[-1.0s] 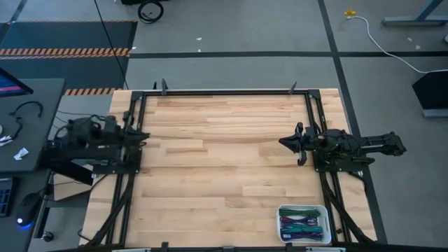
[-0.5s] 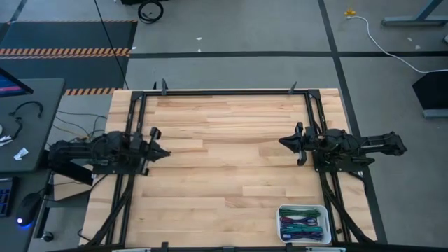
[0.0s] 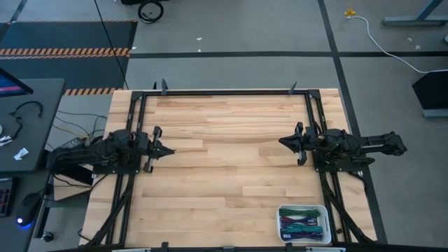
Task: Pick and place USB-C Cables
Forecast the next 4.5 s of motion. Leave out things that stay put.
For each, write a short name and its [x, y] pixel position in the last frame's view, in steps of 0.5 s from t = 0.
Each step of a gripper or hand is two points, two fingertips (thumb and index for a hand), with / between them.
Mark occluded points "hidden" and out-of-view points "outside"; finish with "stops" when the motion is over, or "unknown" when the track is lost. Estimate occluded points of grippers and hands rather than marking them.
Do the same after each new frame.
human hand: outside outside outside outside outside [1, 206]/[15, 191] [0, 221]/[12, 208] [0, 232]/[10, 219] [0, 222]/[13, 207] [0, 216]/[15, 200]
robot's left gripper: [175, 153]/[175, 153] [176, 143]/[176, 144] stops

